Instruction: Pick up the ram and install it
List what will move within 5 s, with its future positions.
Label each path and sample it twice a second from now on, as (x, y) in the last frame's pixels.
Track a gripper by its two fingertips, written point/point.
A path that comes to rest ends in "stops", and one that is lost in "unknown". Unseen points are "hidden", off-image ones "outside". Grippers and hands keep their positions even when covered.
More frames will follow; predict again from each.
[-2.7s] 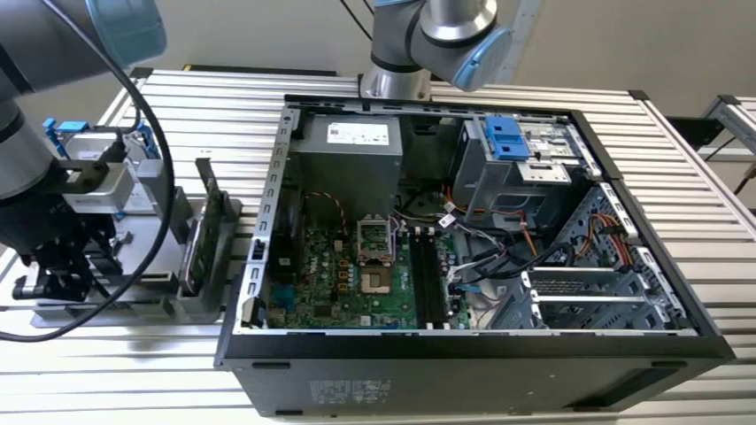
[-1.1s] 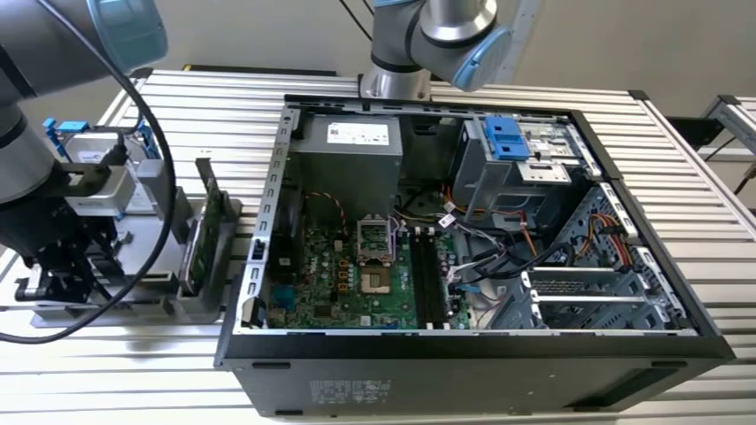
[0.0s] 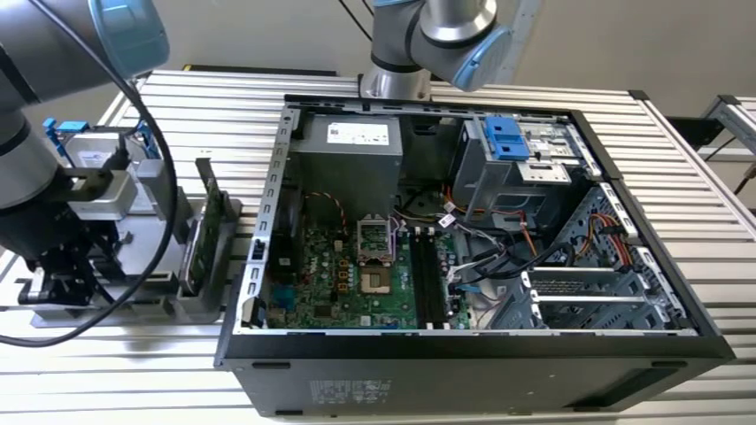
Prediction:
gripper: (92, 319)/(119, 256) (91, 321)/(119, 257) (91, 321)/(118, 257) (90, 321)/(118, 258) (89, 322)/(117, 259) (86, 327)/(114, 263) (86, 331)/(114, 266) (87, 333)/(115, 268) (89, 334)/(116, 269) (89, 334)/(117, 269) (109, 305)/(109, 305)

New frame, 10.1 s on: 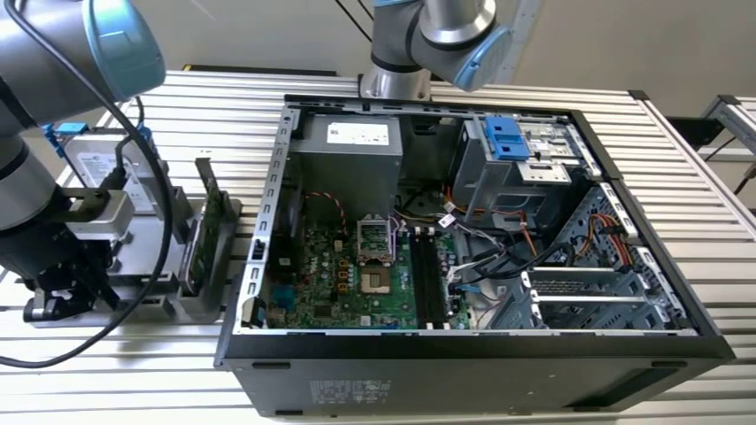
gripper: (109, 305)/(109, 305) (107, 303)/(107, 303) (105, 301)/(105, 301) (104, 300)/(104, 300) (103, 299)/(103, 299) (102, 298)/(102, 298) stops

